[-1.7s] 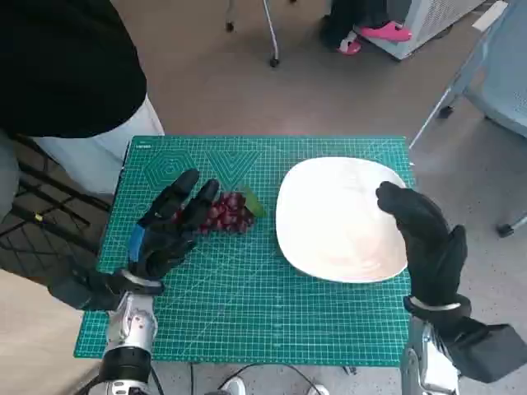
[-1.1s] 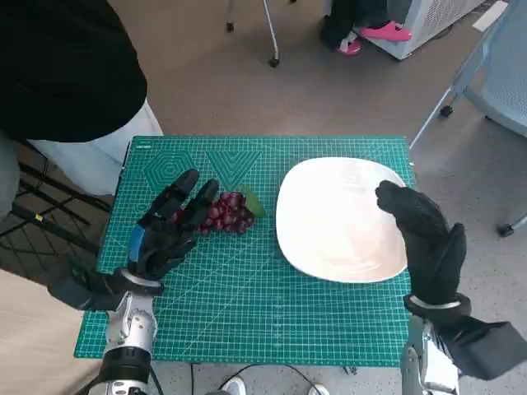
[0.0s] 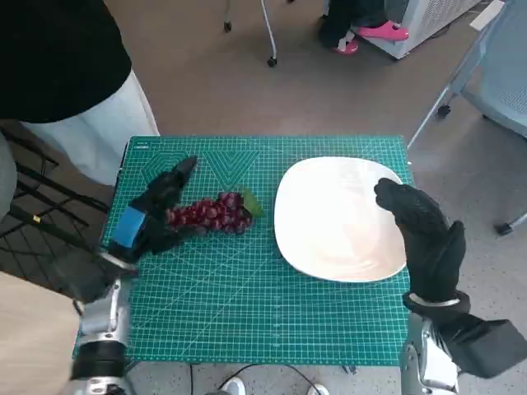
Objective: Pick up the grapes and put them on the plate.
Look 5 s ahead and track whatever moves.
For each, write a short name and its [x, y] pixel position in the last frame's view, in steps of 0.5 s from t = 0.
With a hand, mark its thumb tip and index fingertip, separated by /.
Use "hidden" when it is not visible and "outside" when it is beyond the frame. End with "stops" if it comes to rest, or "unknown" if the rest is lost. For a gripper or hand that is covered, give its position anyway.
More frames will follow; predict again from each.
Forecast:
bunch of red grapes with green leaf: [218, 213] [218, 213] [218, 213] [218, 213] [218, 213] [218, 213] [219, 213] [223, 210] [227, 209] stops
left black-gloved robot hand: [194, 231]/[194, 159] [201, 231]/[206, 166] [208, 230]/[219, 174] [212, 231]/[224, 182] [217, 233]/[226, 189] [221, 236]/[230, 189] [222, 237]/[232, 190] [221, 227]/[236, 187] [221, 222]/[238, 187] stops

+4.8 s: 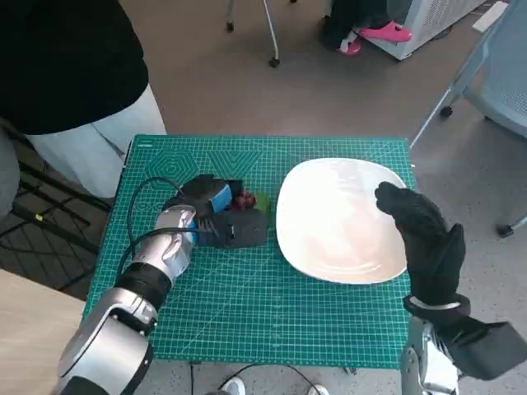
bunch of red grapes with green leaf: [228, 209] [228, 206] [227, 203] [227, 195] [226, 191] [230, 191] [246, 191] [293, 186] [330, 187] [343, 191] [348, 197]
left black-gloved robot hand: [221, 221]/[239, 190] [220, 217]/[239, 187] [219, 212]/[240, 184] [214, 203]/[239, 176] [211, 199]/[239, 172] [213, 199]/[242, 172] [229, 198]/[259, 172] [272, 191]/[306, 168] [306, 189]/[347, 169] [321, 192]/[363, 174] [328, 195]/[373, 177]
right black-gloved robot hand: [457, 225]/[380, 189] [457, 225]/[381, 188] [457, 224]/[381, 187] [457, 222]/[381, 184] [456, 222]/[380, 184] [456, 223]/[380, 185] [457, 224]/[381, 186] [463, 230]/[386, 191] [472, 239]/[395, 196] [479, 246]/[403, 199] [480, 246]/[407, 197]

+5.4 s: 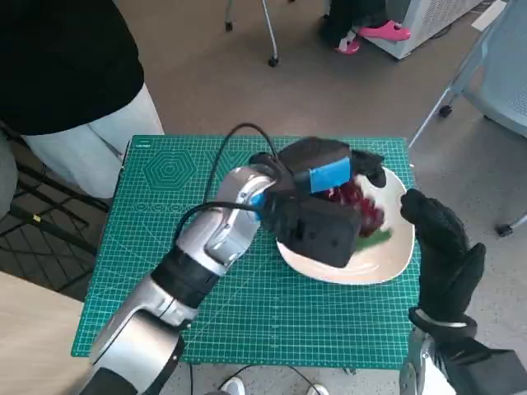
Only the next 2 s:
bunch of red grapes with green leaf: [348, 208] [338, 220] [330, 227] stops
left black-gloved robot hand: [331, 206]/[381, 180] [324, 209]/[377, 166] [313, 207]/[353, 139] [255, 200]/[264, 121] [208, 211]/[203, 131]
right black-gloved robot hand: [479, 245]/[407, 197] [474, 241]/[401, 194] [468, 240]/[396, 193] [462, 237]/[389, 191] [454, 231]/[382, 188]

